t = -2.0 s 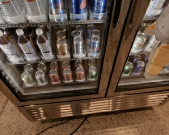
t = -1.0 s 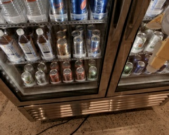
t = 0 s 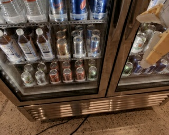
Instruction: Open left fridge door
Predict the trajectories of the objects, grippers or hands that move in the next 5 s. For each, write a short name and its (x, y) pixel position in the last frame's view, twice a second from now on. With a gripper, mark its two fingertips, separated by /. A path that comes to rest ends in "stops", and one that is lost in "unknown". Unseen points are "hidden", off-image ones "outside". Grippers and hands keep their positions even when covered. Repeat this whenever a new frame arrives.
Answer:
robot gripper with yellow fingers: (137, 18)/(143, 66) (130, 12)/(133, 58) (128, 16)/(130, 55) (127, 16)/(129, 53) (128, 12)/(128, 50) (127, 11)/(125, 46) (125, 15)/(123, 46) (123, 19)/(120, 46) (122, 21)/(119, 45) (122, 21)/(119, 43) (122, 22)/(119, 41)

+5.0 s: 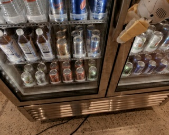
robot gripper with yellow fingers: (122, 22)/(119, 41) (122, 22)/(118, 41) (122, 22)/(118, 41) (122, 22)/(118, 42) (122, 22)/(118, 44) (122, 23)/(117, 41) (121, 23)/(117, 38) (121, 24)/(117, 34) (121, 25)/(118, 30) stops

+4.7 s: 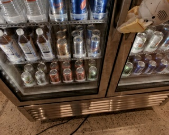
steel-framed glass fridge door: (59, 50) (59, 50) (60, 51) (61, 51) (61, 51) (62, 52) (63, 52) (64, 53) (64, 53) (65, 53) (66, 54)
robot gripper with yellow fingers: (121, 25)/(118, 30) (122, 25)/(119, 29) (122, 26)/(119, 30) (122, 27)/(119, 32) (124, 31)/(121, 35) (125, 33)/(122, 38) (126, 36)/(123, 40) (134, 36)/(132, 41) (142, 37)/(141, 41) (147, 38)/(147, 42) outside

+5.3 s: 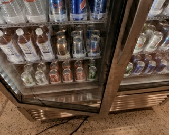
steel-framed glass fridge door: (67, 55) (69, 56) (70, 57) (71, 58) (72, 58) (73, 58) (74, 59) (75, 60) (76, 60) (76, 61) (77, 61)
robot gripper with yellow fingers: outside outside (156, 46)/(156, 50) (149, 48)/(149, 52) (137, 53)/(138, 57) (132, 56)/(133, 59) (125, 58)/(126, 61) (123, 59)/(124, 62) (119, 61)/(120, 63) (117, 62)/(119, 65) (114, 65)/(116, 67)

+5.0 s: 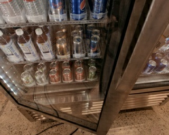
steel-framed glass fridge door: (77, 61) (78, 61) (78, 62) (79, 62) (79, 62) (80, 62) (80, 62) (81, 63) stops
robot gripper with yellow fingers: (114, 65)/(116, 67) (109, 68)/(111, 70) (106, 70)/(108, 72) (103, 72)/(105, 74) (96, 78)/(98, 80) (93, 81)/(95, 83) (90, 84)/(92, 86) (90, 82)/(93, 84) (87, 84)/(90, 86) (83, 88)/(86, 91) (82, 95)/(85, 97)

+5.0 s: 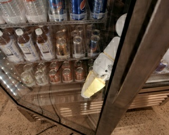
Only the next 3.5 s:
steel-framed glass fridge door: (82, 64) (81, 65) (60, 67) (40, 67) (39, 67) (38, 68) (32, 75) (25, 85)
robot gripper with yellow fingers: (82, 95)/(85, 97) (80, 102)/(83, 103) (79, 104)/(83, 106) (80, 104)/(83, 106) (79, 103)/(82, 105) (73, 102)/(76, 104) (69, 103)/(72, 105) (66, 104)/(69, 106)

